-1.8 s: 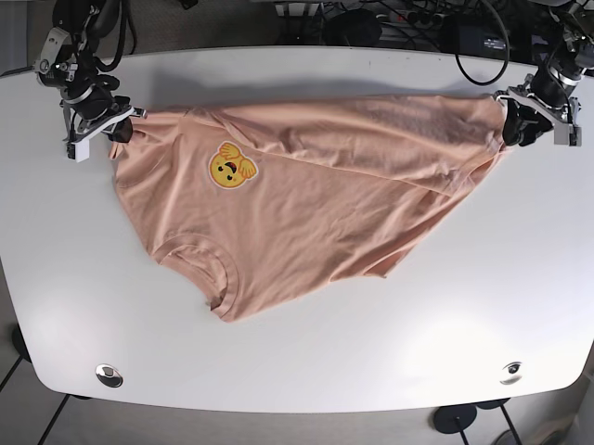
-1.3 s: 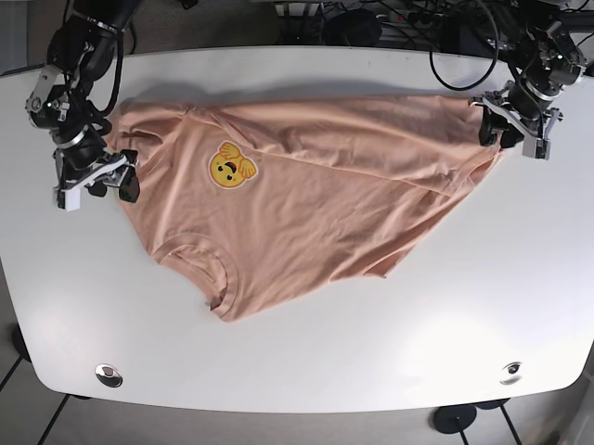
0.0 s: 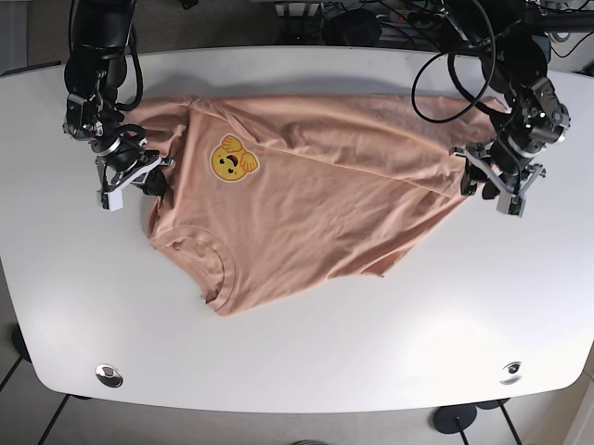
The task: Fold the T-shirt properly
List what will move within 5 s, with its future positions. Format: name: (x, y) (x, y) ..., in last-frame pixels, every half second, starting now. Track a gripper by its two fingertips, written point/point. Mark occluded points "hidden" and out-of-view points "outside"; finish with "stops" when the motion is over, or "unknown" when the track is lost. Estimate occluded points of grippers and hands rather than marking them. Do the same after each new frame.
peach T-shirt: (300, 182) (300, 182) (303, 187) (305, 193) (299, 195) (302, 192) stops
robot's left gripper: (487, 204)/(469, 200) (454, 202)/(437, 196) (464, 207)/(462, 207) (482, 219)/(480, 219) (504, 232)/(502, 231) (533, 198)/(507, 191) (511, 209)/(488, 205) (517, 241)/(495, 242) (502, 238)/(485, 237) (494, 216)/(492, 216) (530, 263)/(529, 263)
robot's right gripper: (159, 192)/(157, 192) (165, 192)/(162, 192) (160, 192)/(158, 192) (160, 192)/(158, 192) (157, 196)/(155, 196) (155, 194)/(154, 193) (157, 194)/(155, 193) (157, 194)/(155, 193) (157, 194)/(155, 193) (157, 194)/(155, 193) (140, 223)/(138, 223)

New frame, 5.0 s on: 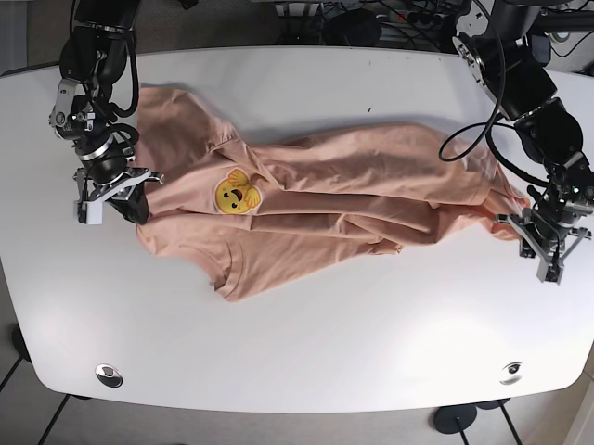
peach T-shirt: (304, 193) (311, 330) (303, 270) (319, 192) (316, 183) (317, 183) (314, 182) (302, 182) (281, 283) (283, 403) (326, 297)
robot's left gripper: (530, 263)/(529, 263) outside (585, 298)/(584, 299) (566, 184)/(565, 184) (565, 177)/(563, 177) (565, 177)/(564, 177) (565, 178)/(564, 178) (570, 223)/(569, 223) (527, 400)/(526, 400) outside (583, 312)/(582, 312)
robot's right gripper: (140, 223)/(138, 223) (62, 373)/(60, 372) (89, 248)/(87, 247) (123, 137)/(120, 136) (168, 233)/(129, 224) (215, 258)/(178, 254) (225, 246)/(223, 246) (165, 217)/(163, 217) (96, 370)/(94, 370) outside (133, 247)/(132, 246)

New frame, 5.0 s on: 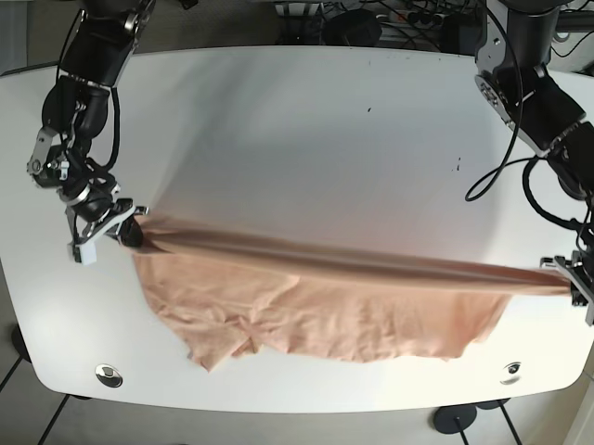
peach T-shirt: (326, 297) (324, 202) (319, 204) (308, 199) (301, 196) (303, 193) (310, 186) (317, 181) (317, 180) (322, 169) (329, 153)
robot's left gripper: (583, 312)/(582, 312) (566, 149)/(565, 149) (548, 217)/(547, 216) (532, 245)/(504, 238) (490, 191)/(466, 180) (490, 152)/(482, 149) (500, 134)/(491, 132) (512, 149)/(503, 146) (527, 129)/(508, 126) (531, 85)/(523, 84) (540, 107)/(522, 105)
robot's right gripper: (133, 247)/(132, 246) (141, 138)/(140, 138) (137, 124)/(136, 124) (135, 131)/(112, 125) (156, 157)/(123, 153) (130, 144)/(129, 144) (114, 148)/(86, 143) (150, 104)/(116, 104) (145, 102)/(142, 102) (139, 87)/(136, 88) (146, 115)/(101, 121)

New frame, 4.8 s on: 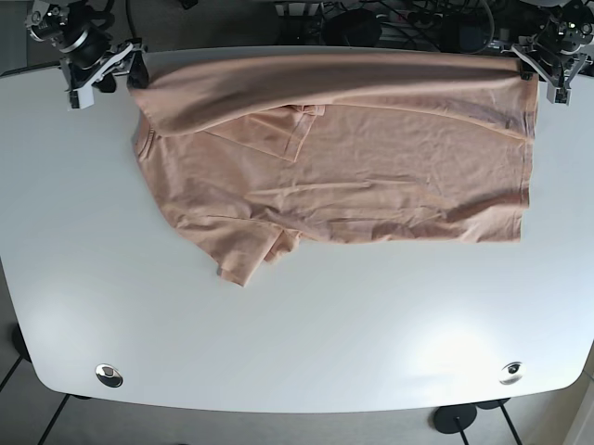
robot's left gripper: (542, 78)/(528, 76) (521, 126)/(503, 123) (521, 126)/(504, 123) (521, 126)/(503, 123) (519, 119)/(501, 116) (519, 119)/(502, 116) (520, 119)/(503, 115) (524, 127)/(507, 124) (525, 126)/(509, 125) (530, 130)/(514, 128) (546, 149)/(528, 146)
robot's right gripper: (140, 90)/(110, 92) (259, 143)/(226, 165) (294, 143)/(267, 173) (295, 133)/(280, 151) (299, 138)/(298, 140) (286, 193)/(284, 195) (290, 190)/(262, 215) (181, 127)/(140, 136) (158, 107)/(155, 107) (137, 77)/(132, 77) (143, 126)/(111, 129)

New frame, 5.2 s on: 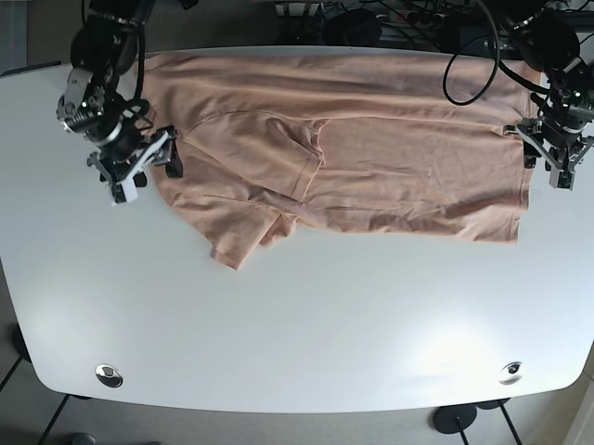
peach T-shirt: (332, 146) (332, 146) (333, 146) (334, 146) (334, 146) (340, 149) (337, 128) (337, 119) (339, 118) (339, 118) (342, 112)
robot's left gripper: (547, 166)/(529, 163) (534, 178)/(512, 172) (543, 216)/(519, 213) (527, 239)/(506, 239) (503, 245)/(499, 245) (517, 252)/(515, 252) (536, 187)/(534, 187) (536, 146)/(534, 146) (535, 146)/(533, 146) (535, 147)/(534, 146) (546, 169)/(544, 169)
robot's right gripper: (174, 176)/(143, 182) (191, 219)/(162, 224) (203, 210)/(202, 210) (203, 211)/(201, 211) (203, 212)/(202, 213) (193, 227)/(191, 227) (172, 168)/(170, 168) (180, 140)/(161, 143) (236, 145)/(203, 157) (230, 160)/(228, 161) (187, 181)/(186, 182)

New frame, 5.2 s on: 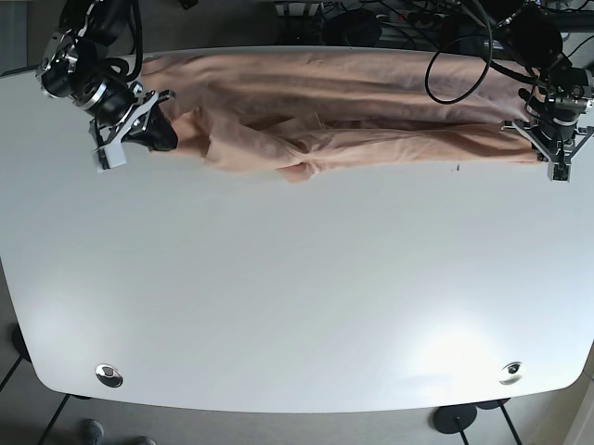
peach T-shirt: (343, 110) (343, 108) (345, 108) (349, 109) (353, 110) (352, 110) (353, 106) (358, 99) (358, 96) (349, 120) (336, 167)
robot's left gripper: (547, 165)/(546, 165) (551, 156)/(549, 156) (550, 156)/(549, 156) (558, 170)/(556, 170) (557, 167)/(556, 167) (557, 167)/(556, 167) (557, 187)/(555, 187) (556, 134)/(554, 134) (560, 140)/(546, 137) (535, 110)/(533, 109) (508, 168)/(507, 167)
robot's right gripper: (170, 148)/(169, 148) (224, 134)/(188, 149) (266, 136)/(257, 141) (234, 151)/(232, 152) (224, 129)/(194, 137) (263, 145)/(262, 145) (247, 141)/(246, 141) (210, 93)/(210, 93) (249, 110)/(220, 127) (245, 114)/(242, 116) (200, 180)/(197, 181)

